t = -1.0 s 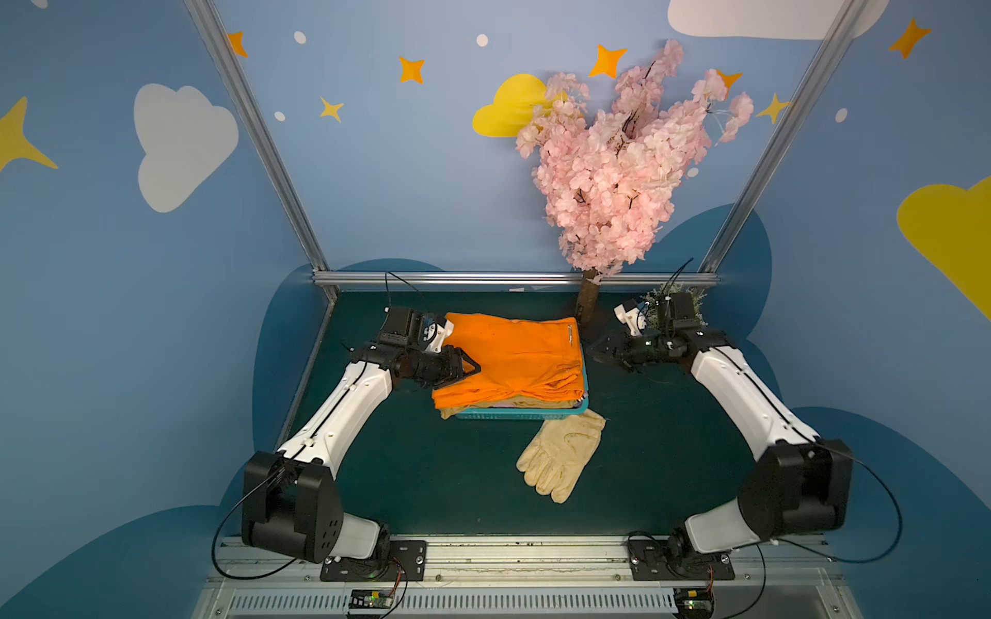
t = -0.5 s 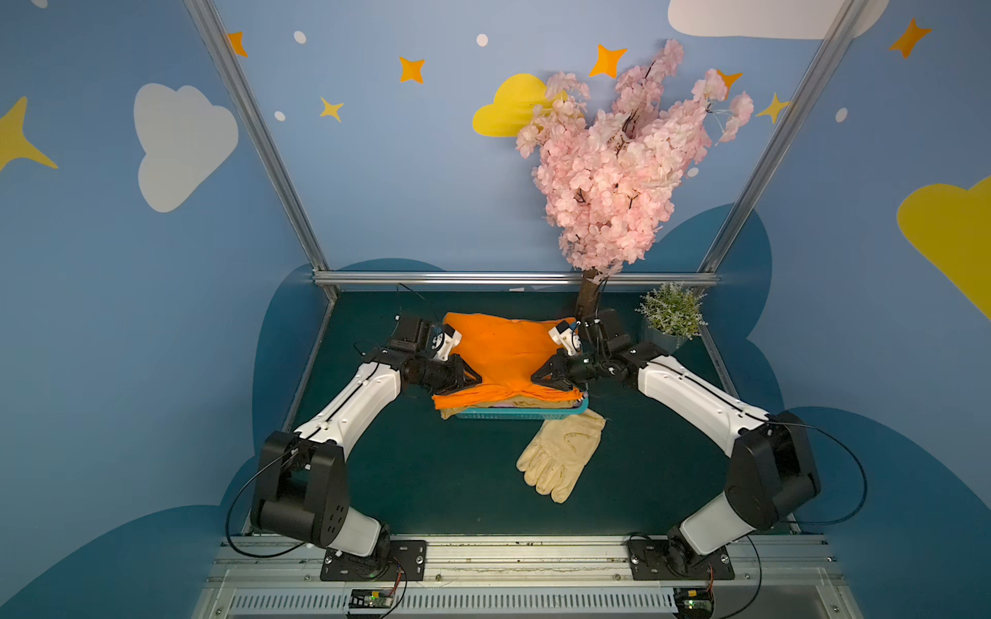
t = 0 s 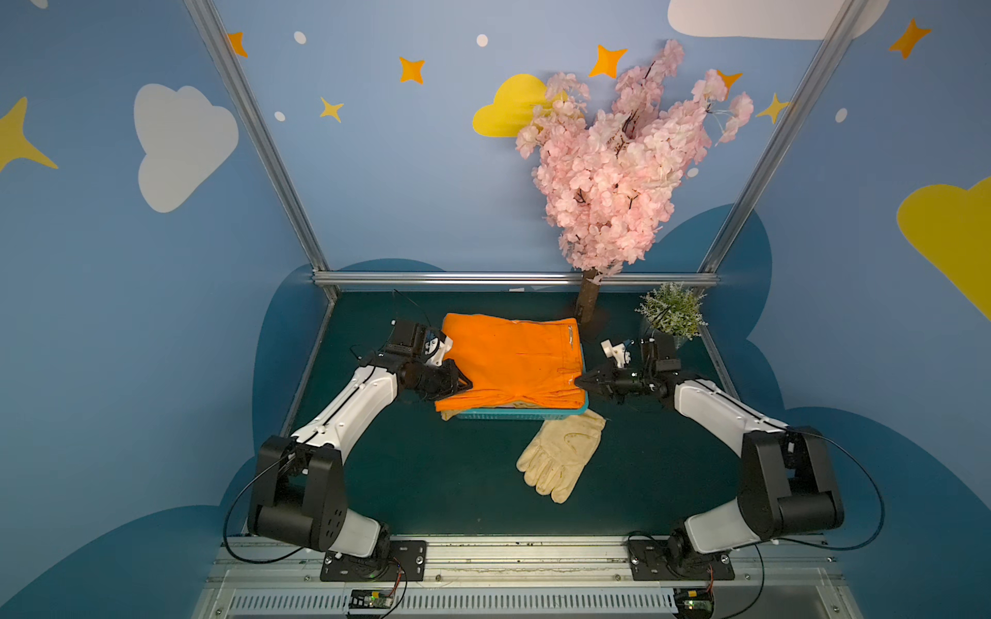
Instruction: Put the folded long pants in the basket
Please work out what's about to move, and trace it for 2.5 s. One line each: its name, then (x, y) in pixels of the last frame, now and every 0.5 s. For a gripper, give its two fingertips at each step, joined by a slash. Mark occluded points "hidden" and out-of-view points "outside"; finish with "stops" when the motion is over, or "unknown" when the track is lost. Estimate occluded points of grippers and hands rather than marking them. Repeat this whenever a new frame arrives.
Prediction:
robot's left gripper: (464, 387)/(470, 385) (464, 338)/(472, 334) (465, 329)/(472, 325) (434, 346)/(448, 338) (384, 387)/(414, 382) (380, 384)/(409, 382)
robot's right gripper: (575, 381)/(575, 381) (556, 338)/(556, 338) (552, 330)/(552, 330) (579, 332)/(582, 336) (632, 387)/(659, 394) (652, 391)/(680, 396)

